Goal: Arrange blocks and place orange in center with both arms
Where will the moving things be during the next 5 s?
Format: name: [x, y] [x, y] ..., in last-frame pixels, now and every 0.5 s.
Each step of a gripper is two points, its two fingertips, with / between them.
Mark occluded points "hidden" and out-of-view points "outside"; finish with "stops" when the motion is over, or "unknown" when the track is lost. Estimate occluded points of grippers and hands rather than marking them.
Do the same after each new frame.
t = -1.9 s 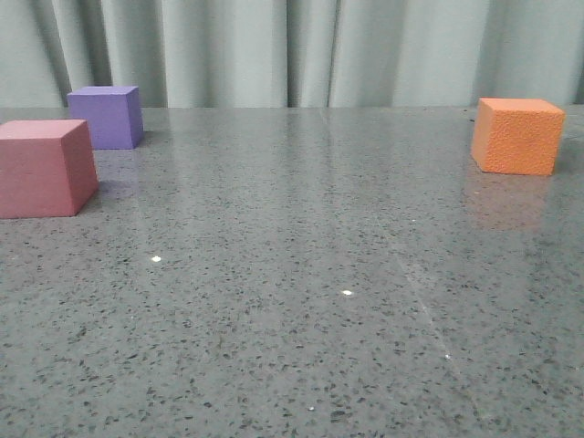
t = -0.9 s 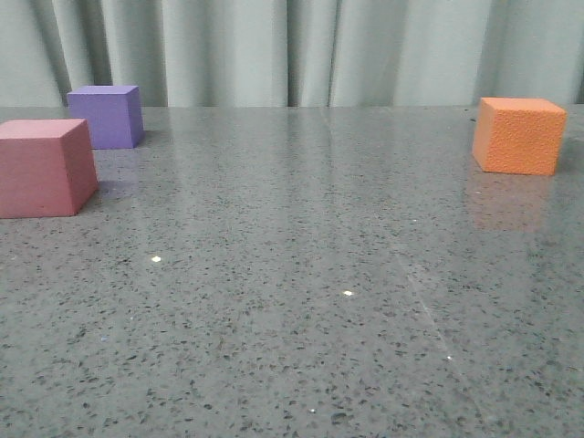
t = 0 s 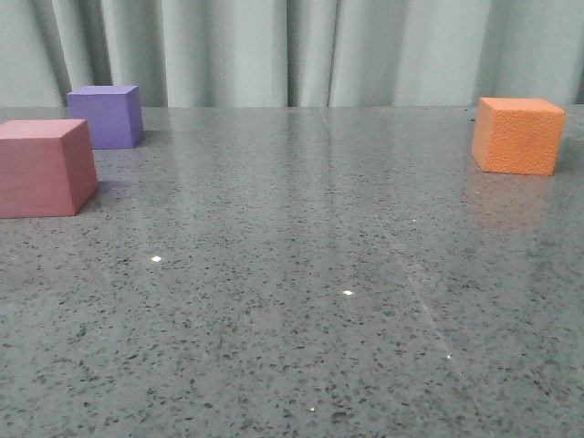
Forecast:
orange foam block: [517, 135] [517, 135] [517, 135] [517, 135] [517, 135] [517, 135] [517, 135] [517, 135] [524, 135] [524, 135] [411, 97]
robot's right gripper: outside outside outside outside outside [511, 42]/[579, 57] [494, 76]/[559, 88] [487, 110]/[550, 120] [485, 136]/[539, 145] [485, 136]/[538, 144] [393, 75]/[441, 85]

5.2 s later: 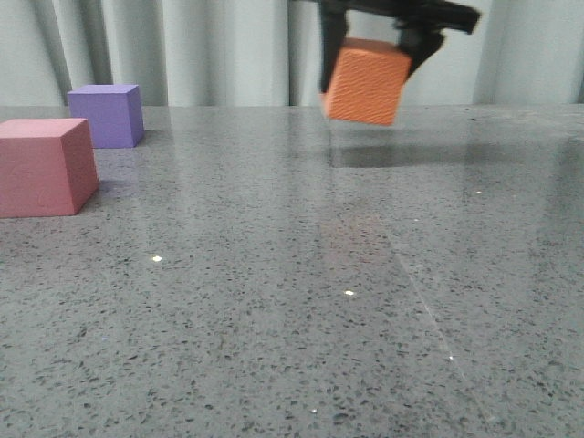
orange foam block: [366, 81] [315, 126] [313, 139] stops
robot's left gripper: outside outside outside outside outside outside outside outside outside outside [285, 41]/[302, 58]
robot's right gripper: [336, 80]/[385, 90] [281, 123]/[331, 132] [274, 121]/[334, 132] [278, 55]/[340, 71] outside outside outside outside outside outside outside

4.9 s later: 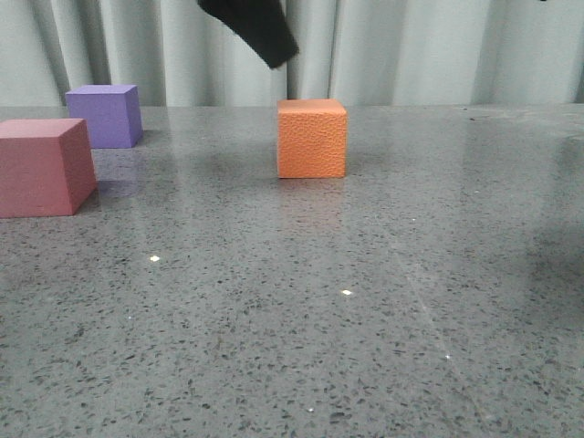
orange foam block: [313, 139] [313, 139] [313, 139] [305, 111] [254, 41] [156, 4] [82, 16] [57, 50] [74, 107] [76, 119] [77, 127]
robot's left gripper: [269, 27]/[286, 43] [309, 83]/[328, 104] [310, 127]/[328, 150] [312, 123]/[323, 139] [253, 24]/[280, 32] outside [46, 1]/outside [44, 65]/[92, 62] [61, 116]/[106, 113] [63, 128]/[108, 126] [56, 128]/[115, 126]

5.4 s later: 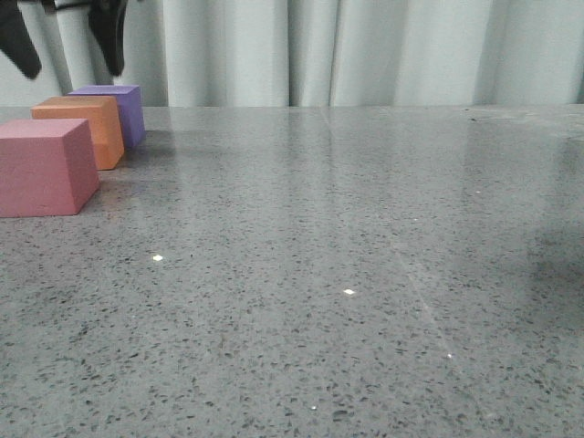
robot's left gripper: [53, 75]/[113, 71] outside outside outside outside outside outside outside outside stops

